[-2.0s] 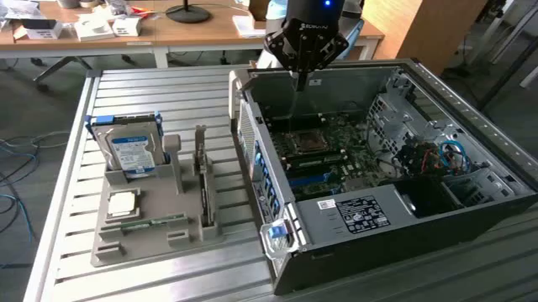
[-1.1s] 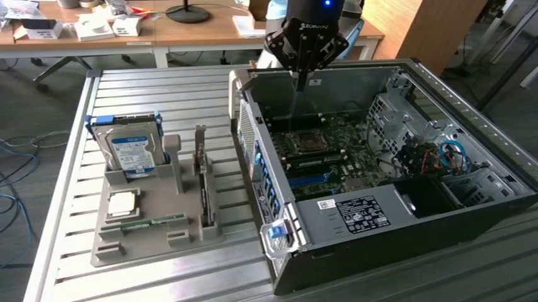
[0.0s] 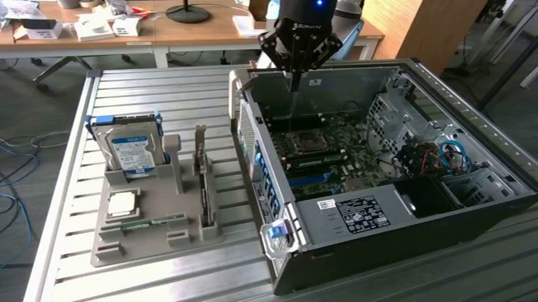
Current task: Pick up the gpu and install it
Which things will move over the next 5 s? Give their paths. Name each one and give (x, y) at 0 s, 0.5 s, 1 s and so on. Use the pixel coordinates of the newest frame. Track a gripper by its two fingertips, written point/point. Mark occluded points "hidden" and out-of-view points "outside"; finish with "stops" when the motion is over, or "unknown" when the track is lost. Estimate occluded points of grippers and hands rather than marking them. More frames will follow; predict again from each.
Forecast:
gripper: (290, 86)/(290, 86) (285, 87)/(285, 87) (280, 87)/(280, 87) (275, 88)/(275, 88) (268, 88)/(268, 88) (261, 89)/(261, 89) (255, 89)/(255, 89) (247, 90)/(246, 90) (239, 91)/(238, 91) (230, 92)/(230, 92) (221, 93)/(221, 93)

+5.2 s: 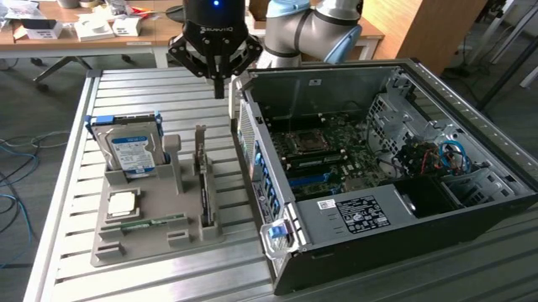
gripper: (218, 93)/(218, 93) (211, 94)/(211, 94) (205, 95)/(205, 95) (201, 95)/(201, 95) (201, 95)/(201, 95) (201, 97)/(201, 97) (201, 99)/(201, 99) (200, 102)/(200, 102) (200, 106)/(200, 106) (200, 111)/(199, 111) (199, 115)/(199, 115)

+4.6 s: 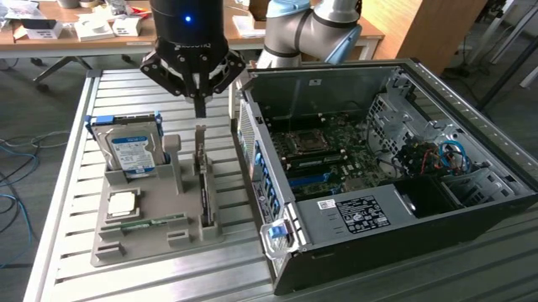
gripper: (200, 111)/(199, 111) (199, 116)/(199, 116) (199, 119)/(198, 119) (198, 123)/(197, 123) (198, 127)/(197, 127) (198, 129)/(198, 129) (198, 129)/(198, 129) (198, 129)/(198, 129) (201, 129)/(195, 129) (207, 128)/(188, 129) (207, 129)/(188, 130)

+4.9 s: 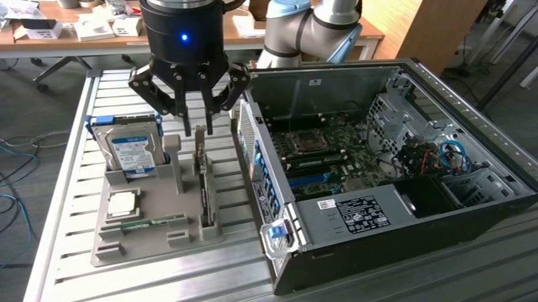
gripper: (207, 129)/(188, 130) (208, 133)/(189, 134) (208, 137)/(189, 138) (208, 141)/(190, 143) (208, 146)/(191, 147) (209, 150)/(191, 151) (209, 153)/(192, 155) (209, 157)/(192, 159) stops

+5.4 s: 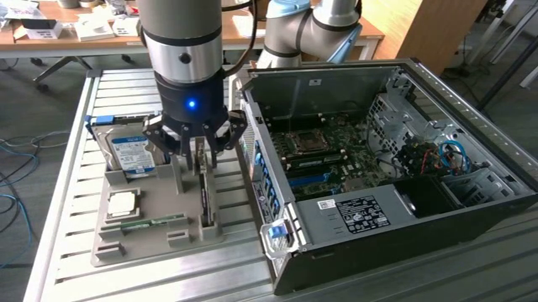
gripper: (212, 162)/(191, 164) (212, 165)/(191, 167) (212, 167)/(191, 169) (212, 169)/(192, 171) (212, 170)/(192, 172) (214, 171)/(194, 172) (214, 174)/(194, 176) (214, 177)/(195, 179) (215, 179)/(195, 181) stops

